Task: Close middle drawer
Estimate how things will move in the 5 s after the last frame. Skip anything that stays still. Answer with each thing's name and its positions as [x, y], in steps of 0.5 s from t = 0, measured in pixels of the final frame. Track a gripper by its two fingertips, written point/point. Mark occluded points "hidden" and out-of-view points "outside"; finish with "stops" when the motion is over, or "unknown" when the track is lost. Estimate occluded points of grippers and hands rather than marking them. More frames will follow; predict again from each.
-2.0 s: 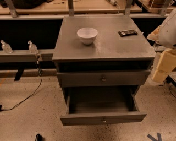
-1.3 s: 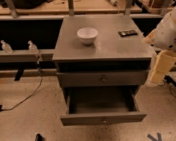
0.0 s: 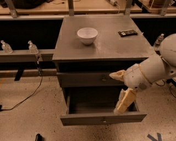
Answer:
robot gripper: [110, 75]/[115, 113] [113, 81]/[119, 116] [115, 90]/[120, 121] [117, 97]/[117, 127] [117, 101]/[117, 129] [116, 107]/[115, 127] [114, 113]/[114, 125] [115, 120]/[115, 124] [115, 123]/[115, 124] [114, 122]/[114, 124] [111, 124]/[111, 126]

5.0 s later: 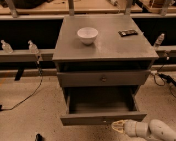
gray middle drawer: [102, 106] [102, 106] [102, 105] [102, 104] [102, 102] [102, 101] [101, 98] [101, 96] [100, 94] [100, 93] [100, 92]
robot gripper: [111, 124]/[111, 126] [112, 121]/[112, 123] [114, 120]/[113, 121] [115, 119]/[115, 120] [114, 117]/[114, 118] [112, 116]/[112, 117] [109, 111]/[109, 113] [110, 108]/[109, 110] [108, 105]/[108, 106] [107, 106]/[107, 107] [107, 107]/[107, 108]

